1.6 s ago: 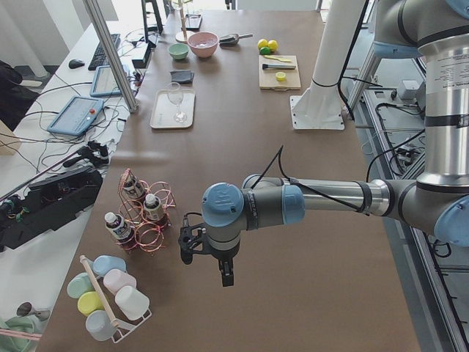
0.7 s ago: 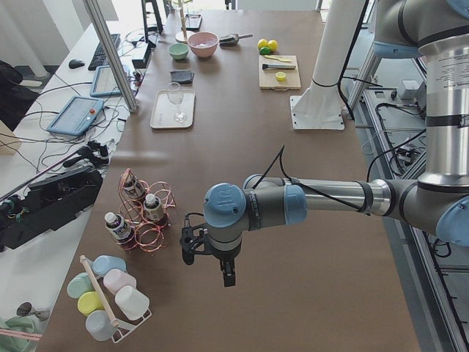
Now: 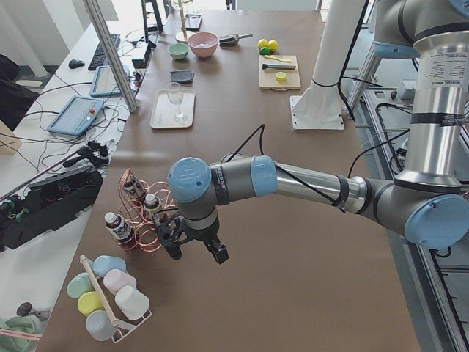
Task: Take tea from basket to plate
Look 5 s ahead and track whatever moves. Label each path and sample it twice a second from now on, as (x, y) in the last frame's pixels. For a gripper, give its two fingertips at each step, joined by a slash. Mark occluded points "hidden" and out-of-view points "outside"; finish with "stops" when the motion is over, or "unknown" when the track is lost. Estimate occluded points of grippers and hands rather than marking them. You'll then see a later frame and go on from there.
robot's left gripper: (218, 259)/(201, 235) (198, 228)/(171, 216) (184, 218)/(154, 212) (161, 204)/(132, 202) (146, 185)/(119, 184) (140, 184)/(113, 184) (140, 184)/(114, 183) (137, 187)/(112, 186) (136, 186)/(115, 186) stops

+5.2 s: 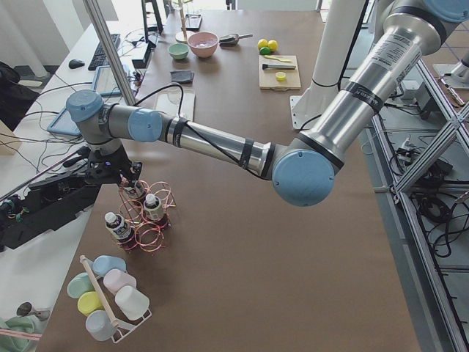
copper wire basket: (144, 214) (162, 188) (179, 162) (197, 137) (216, 117) (233, 100) (236, 100) (238, 100) (240, 101) stops
tea bottle with white cap: (134, 189) (148, 165) (162, 140) (179, 118) (201, 100) (221, 86) (225, 86) (229, 86) stops
tea bottle with white cap: (155, 210) (171, 183) (187, 156) (204, 131) (223, 110) (240, 93) (243, 94) (246, 95) (248, 95) stops
tea bottle with white cap: (120, 230) (140, 204) (161, 178) (181, 153) (203, 130) (222, 111) (224, 110) (227, 109) (229, 109) (231, 109) (233, 109)
robot's left gripper: (133, 187)/(123, 187) (131, 181)/(124, 181) (147, 136)/(140, 137) (187, 87)/(180, 88) (217, 65)/(211, 65) (226, 64)/(221, 65) (234, 66)/(229, 67) (235, 66)/(231, 66) (237, 64)/(232, 65) (242, 61)/(237, 62) (240, 67)/(235, 68)
robot's right gripper: (229, 10)/(230, 3) (229, 10)/(230, 3) (229, 10)/(230, 3) (229, 10)/(231, 3) (229, 10)/(231, 3) (229, 10)/(231, 3) (230, 10)/(231, 3) (231, 10)/(232, 3) (229, 8)/(230, 2) (226, 8)/(226, 4) (225, 19)/(222, 16)

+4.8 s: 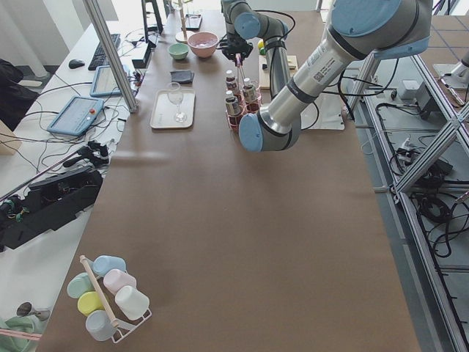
robot's right gripper: (225, 16)/(223, 13) (225, 24)/(219, 20) (221, 31)/(213, 28) (219, 40)/(210, 37) (223, 55)/(214, 54) (230, 57)/(219, 58) (240, 52)/(227, 54) (242, 57)/(229, 58) (233, 67)/(220, 65) (236, 74)/(224, 72) (236, 76)/(225, 73)

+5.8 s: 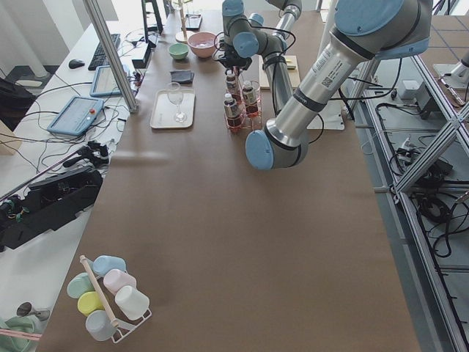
copper wire basket: (242, 104) (242, 104) (242, 104) (241, 104) (241, 104) (235, 104) (224, 111) (213, 132) (202, 153) (189, 173) (177, 192)
tea bottle with white cap: (232, 87) (233, 85) (234, 83) (229, 75) (224, 67) (218, 58) (205, 48) (187, 42) (169, 36) (170, 50) (172, 67)
tea bottle with white cap: (249, 98) (249, 98) (249, 98) (248, 98) (247, 98) (242, 98) (231, 106) (220, 128) (208, 150) (196, 171) (184, 193)
tea bottle with white cap: (232, 112) (232, 112) (231, 112) (231, 113) (230, 113) (224, 114) (212, 121) (196, 144) (181, 166) (167, 184) (152, 203)
robot's left gripper: (237, 73)/(232, 74) (237, 73)/(232, 74) (237, 73)/(232, 74) (237, 73)/(232, 74) (234, 72)/(229, 73) (232, 72)/(227, 72) (222, 73)/(217, 73) (208, 94)/(202, 94) (195, 123)/(189, 122) (185, 149)/(179, 147) (169, 168)/(163, 167)
robot's right gripper: (236, 78)/(225, 75) (234, 78)/(228, 77) (233, 72)/(228, 71) (227, 61)/(222, 60) (223, 49)/(217, 49) (216, 38)/(211, 37) (204, 26)/(200, 25) (184, 18)/(181, 16) (166, 22)/(164, 20) (168, 42)/(166, 40) (168, 56)/(167, 53)

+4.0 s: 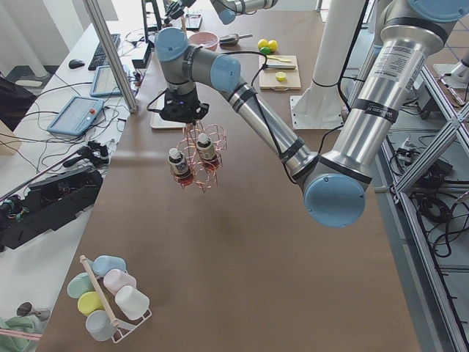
copper wire basket: (201, 155) (189, 174) (176, 194) (167, 200) (158, 205) (150, 209) stops
tea bottle with white cap: (168, 35) (170, 52) (172, 68) (175, 74) (177, 79) (180, 84) stops
tea bottle with white cap: (207, 152) (195, 173) (184, 194) (175, 200) (166, 203) (158, 206) stops
tea bottle with white cap: (180, 167) (166, 186) (151, 204) (142, 213) (135, 220) (127, 227) stops
robot's left gripper: (194, 125)/(188, 124) (184, 151)/(179, 149) (167, 170)/(162, 168) (139, 184)/(133, 183) (130, 185)/(123, 185) (128, 184)/(122, 184) (131, 182)/(125, 182) (140, 179)/(116, 179) (157, 177)/(131, 172) (198, 202)/(174, 187) (235, 272)/(219, 246)
robot's right gripper: (165, 23)/(163, 21) (168, 44)/(166, 41) (168, 56)/(167, 53) (170, 64)/(169, 61) (174, 69)/(173, 66) (175, 70)/(174, 67) (176, 70)/(174, 67) (178, 70)/(175, 63) (176, 63)/(172, 55) (179, 48)/(175, 42) (194, 42)/(190, 39)

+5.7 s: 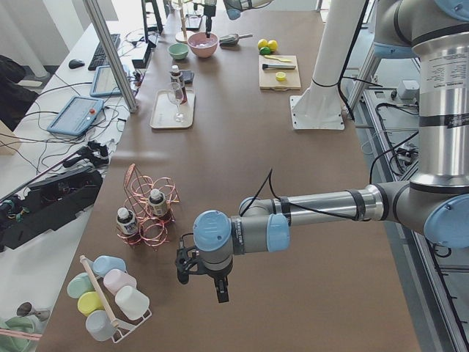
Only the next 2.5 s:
robot's left gripper: (223, 294)/(219, 265) (215, 275)/(215, 247) (218, 271)/(219, 244) (222, 265)/(223, 239) (218, 244)/(220, 219) (218, 244)/(221, 219)
robot's right gripper: (208, 38)/(207, 35) (213, 31)/(213, 26) (220, 23)/(222, 18) (231, 13)/(234, 9) (233, 10)/(237, 4) (234, 10)/(237, 3)

